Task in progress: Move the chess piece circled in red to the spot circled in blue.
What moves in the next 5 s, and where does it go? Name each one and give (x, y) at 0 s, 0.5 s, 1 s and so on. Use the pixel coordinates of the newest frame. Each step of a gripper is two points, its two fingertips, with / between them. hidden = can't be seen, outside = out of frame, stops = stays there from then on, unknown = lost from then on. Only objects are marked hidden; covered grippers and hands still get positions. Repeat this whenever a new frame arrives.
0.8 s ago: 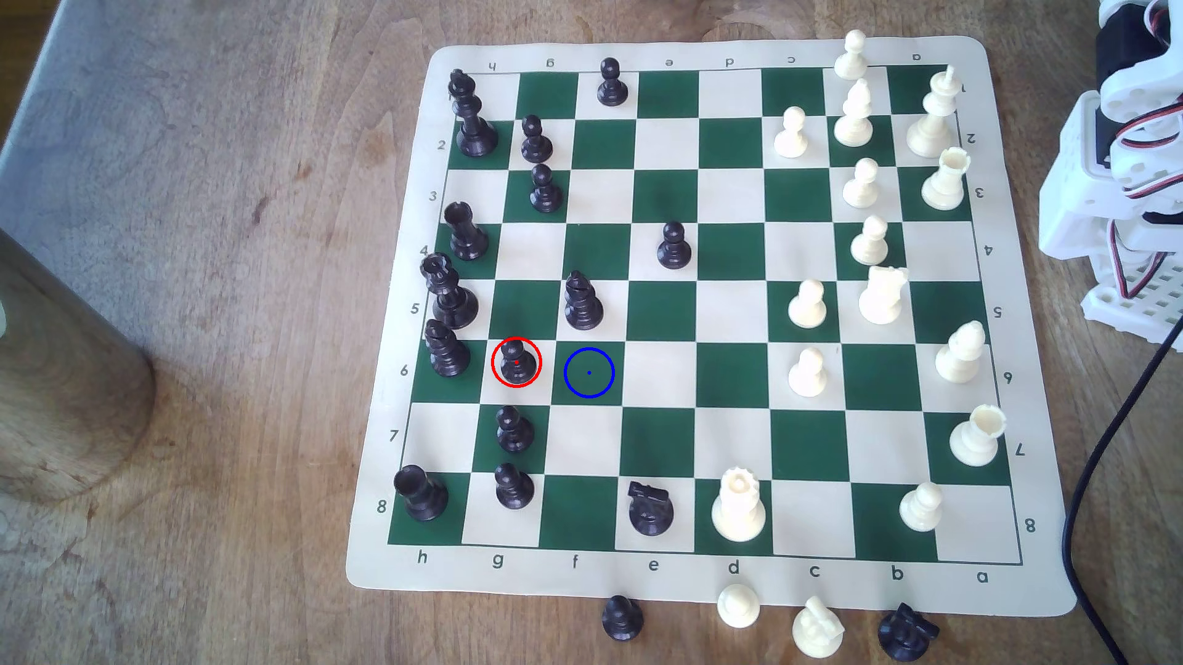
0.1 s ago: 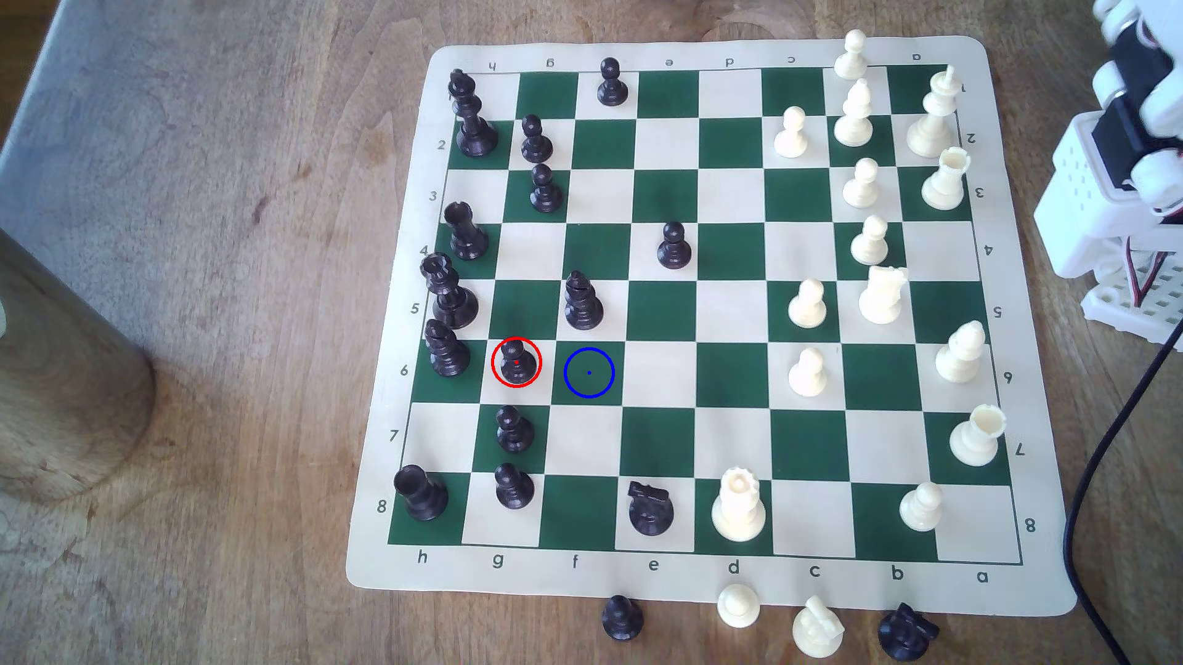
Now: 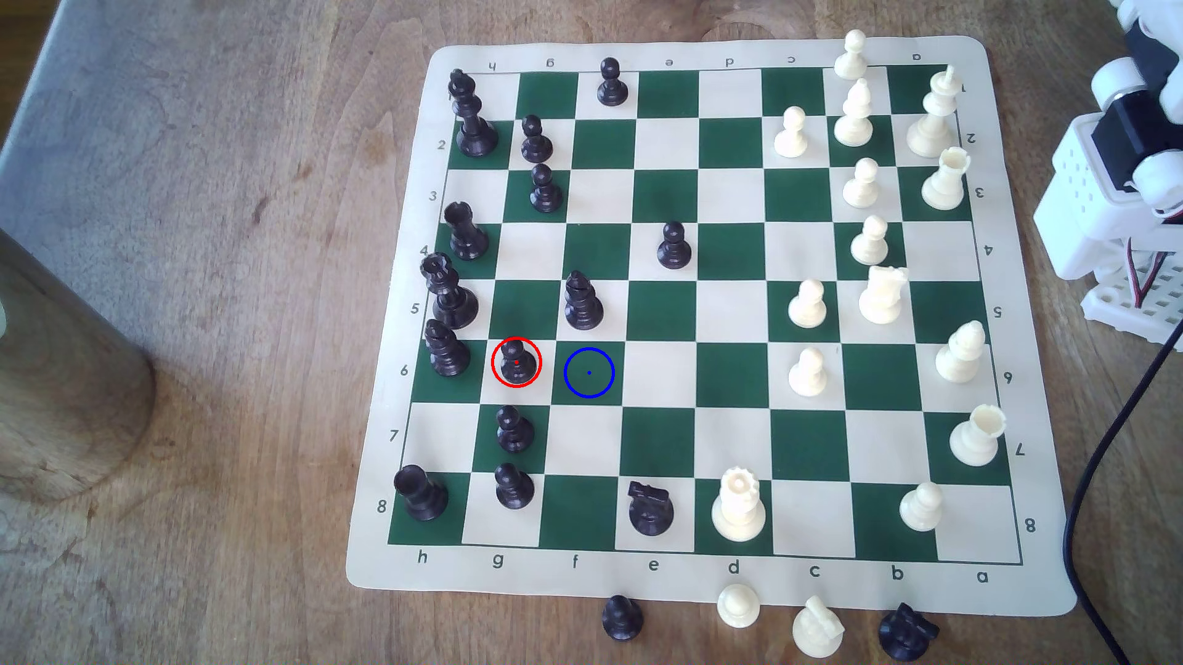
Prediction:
gripper: outside outside (758, 141)/(758, 141) (588, 245)/(587, 235) (521, 312)/(526, 290) (517, 356)/(527, 310) (500, 354)/(508, 319) (498, 348)/(507, 316) (501, 356)/(509, 325) (499, 364)/(507, 335) (492, 384)/(499, 359)

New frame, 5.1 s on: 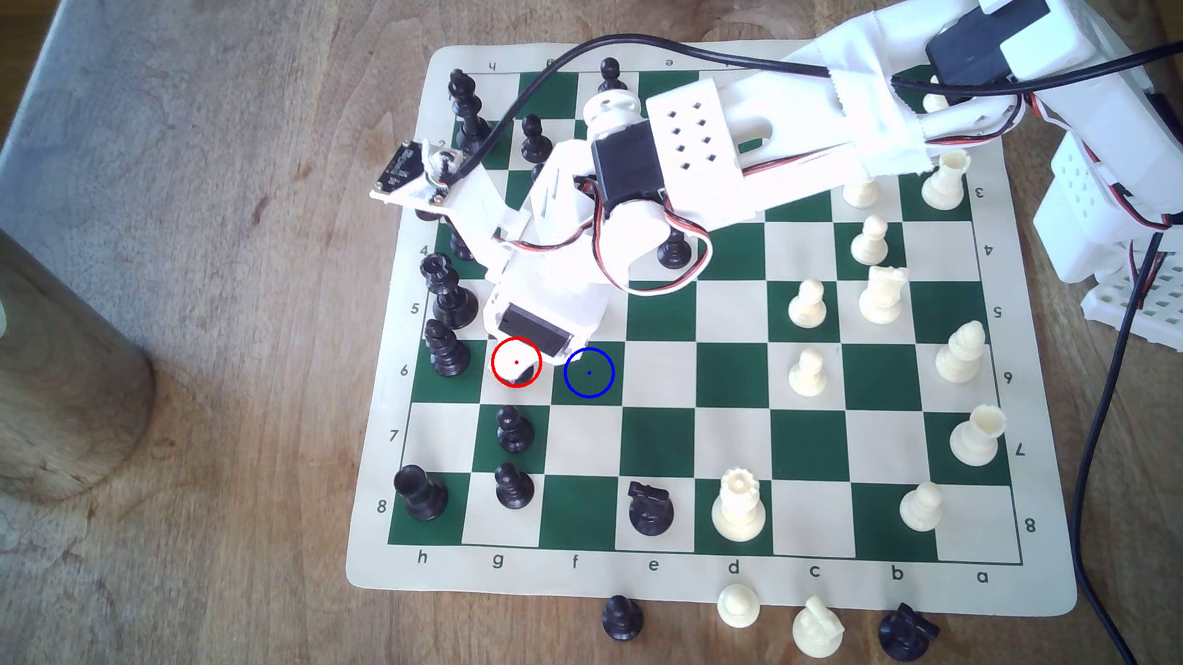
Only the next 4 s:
black pawn: (518, 362) (516, 362) (531, 359) (546, 355) (561, 353) (576, 354) hidden hidden hidden
gripper: (493, 382)/(496, 371) (489, 380)/(492, 370) (467, 314)/(470, 304) (518, 357)/(520, 347) (540, 371)/(541, 361) (552, 374)/(554, 363) (562, 389)/(563, 379) stops

